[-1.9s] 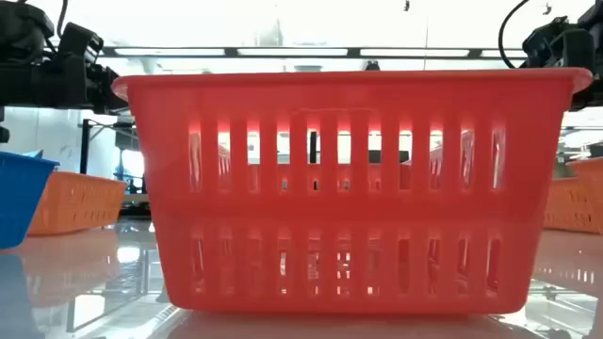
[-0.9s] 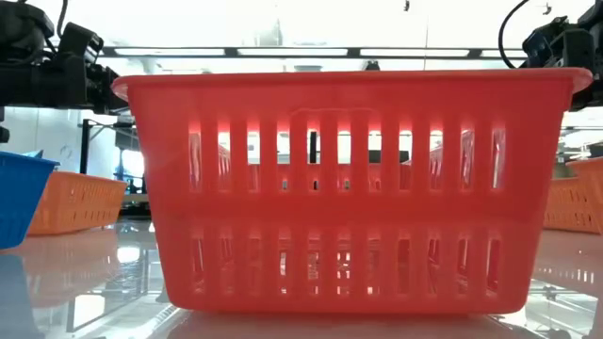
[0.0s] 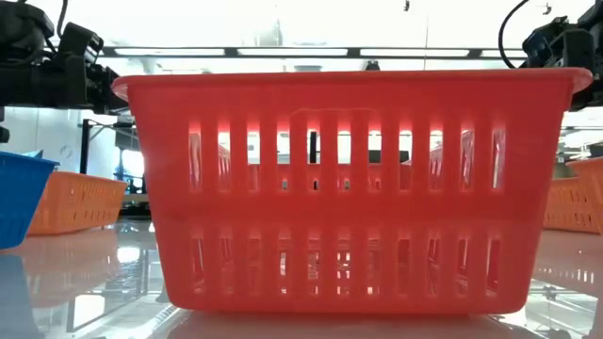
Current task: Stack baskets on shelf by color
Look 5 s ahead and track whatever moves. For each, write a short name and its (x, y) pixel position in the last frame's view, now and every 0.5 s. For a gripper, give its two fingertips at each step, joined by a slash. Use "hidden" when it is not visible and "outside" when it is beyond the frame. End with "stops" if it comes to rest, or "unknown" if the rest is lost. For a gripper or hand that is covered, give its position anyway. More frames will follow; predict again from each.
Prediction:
red plastic basket: hidden hidden hidden hidden hidden hidden hidden hidden (427, 151) (465, 151) hidden
robot's left gripper: (162, 105)/(162, 105) (163, 104)/(163, 104) (163, 101)/(163, 101) (163, 96)/(163, 96) (163, 92)/(163, 92) (164, 90)/(164, 90) (165, 92)/(165, 92) (164, 92)/(164, 92) (164, 93)/(164, 93) (167, 102)/(167, 102) (168, 98)/(168, 98)
robot's right gripper: (465, 112)/(465, 112) (465, 109)/(464, 109) (465, 49)/(464, 50) (431, 65)/(431, 66) (409, 92)/(408, 102) (419, 102)/(413, 117) (435, 177)/(425, 174) (436, 213)/(436, 212) (460, 111)/(460, 111) (495, 132)/(495, 132) (496, 162)/(496, 162)

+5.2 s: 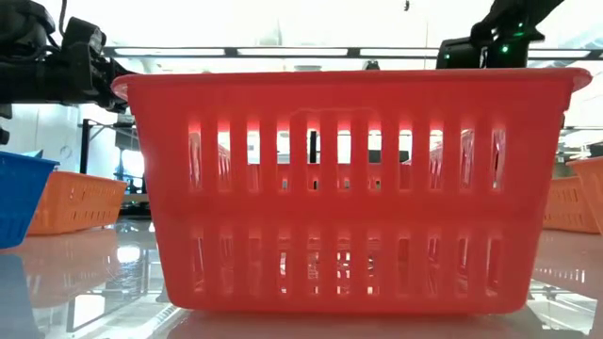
robot's left gripper: (168, 96)/(168, 96) (168, 97)/(168, 97) (169, 99)/(169, 99) (170, 104)/(170, 104) (174, 116)/(174, 116) (178, 113)/(178, 113) (180, 104)/(180, 104) (180, 105)/(180, 105) (183, 107)/(183, 107) (200, 94)/(200, 93) (217, 117)/(209, 109)
robot's right gripper: (494, 168)/(494, 168) (497, 175)/(497, 175) (504, 182)/(503, 181) (497, 175)/(491, 172) (475, 151)/(475, 151) (418, 113)/(418, 113) (395, 99)/(394, 101) (437, 86)/(432, 99) (434, 119)/(428, 124) (403, 99)/(403, 99) (403, 101)/(402, 101)

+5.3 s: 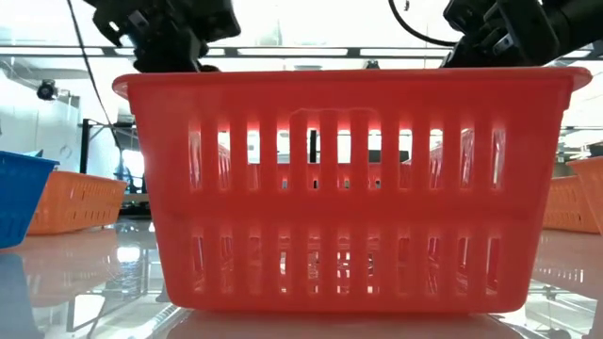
blue plastic basket: hidden hidden hidden (253, 173) (345, 141) (360, 177) (352, 192) (349, 198) stops
robot's left gripper: (226, 133)/(214, 125) (235, 161)/(221, 156) (210, 200)/(201, 203) (232, 164)/(232, 164) (337, 127)/(337, 127) (377, 171)/(377, 171) (391, 176)/(391, 176) (387, 139)/(389, 138) (344, 80)/(344, 80) (259, 59)/(259, 58) (238, 62)/(238, 62)
robot's right gripper: (405, 100)/(405, 100) (405, 91)/(405, 91) (406, 94)/(406, 94) (407, 94)/(407, 94) (428, 64)/(428, 64) (437, 70)/(437, 70) (440, 76)/(440, 76) (440, 80)/(440, 80) (435, 84)/(435, 84) (400, 85)/(400, 86) (409, 165)/(410, 162)

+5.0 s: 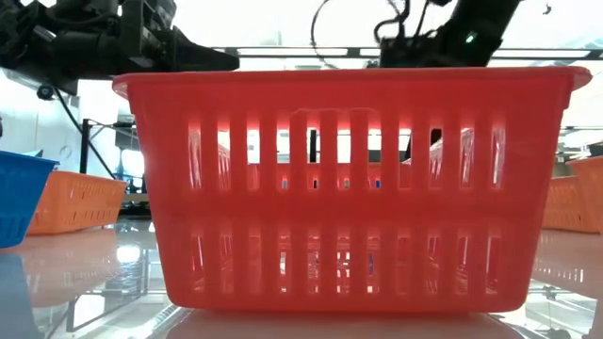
blue plastic basket: hidden hidden (411, 151) (393, 163) (375, 176) (361, 189) (353, 193) stops
robot's right gripper: (409, 165)/(410, 162) (413, 207)/(412, 205) (415, 145)/(415, 145) (388, 128)/(388, 128) (379, 167)/(379, 167) (379, 178)/(379, 178) (376, 178)/(375, 177) (386, 150)/(386, 150) (388, 132)/(388, 132) (414, 92)/(414, 92) (585, 41)/(583, 43)

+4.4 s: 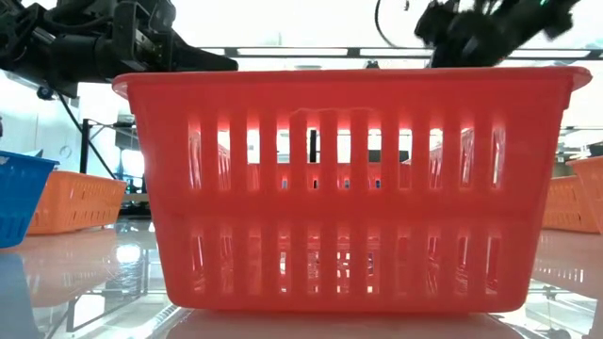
orange plastic basket: (597, 194) (597, 194) (597, 194) (597, 194) (599, 182) (595, 100) (575, 61) (575, 78) (582, 128) (581, 157) (579, 173)
robot's left gripper: (237, 66)/(237, 65) (237, 66)/(237, 65) (240, 71)/(240, 70) (250, 68)/(250, 67) (252, 67)/(252, 67) (253, 66)/(252, 65) (253, 64)/(253, 64) (255, 60)/(255, 59) stops
robot's right gripper: (403, 105)/(403, 106) (525, 56)/(524, 56) outside outside outside outside outside outside outside outside outside

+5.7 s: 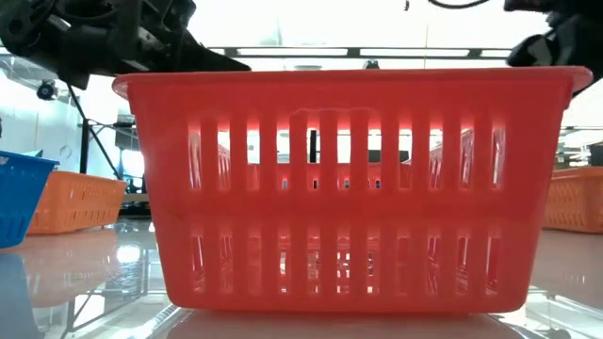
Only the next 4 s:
blue plastic basket: (11, 199) (11, 199) (11, 199) (63, 180) (150, 149) (237, 117) (330, 156) (345, 184) (345, 190)
robot's left gripper: (249, 72)/(248, 71) (209, 91)/(208, 91) (58, 131)/(17, 112) (28, 197)/(1, 193) (101, 126)/(100, 126) (267, 92)/(267, 92) (333, 143)/(333, 143) (352, 169)/(352, 169) (361, 156)/(363, 156)
robot's right gripper: (541, 113)/(540, 113) (433, 72)/(433, 72) (434, 62)/(434, 62) (436, 65)/(436, 65) (443, 52)/(443, 52) (456, 44)/(456, 44) (457, 46)/(457, 46) (456, 46)/(456, 46) (449, 50)/(449, 50)

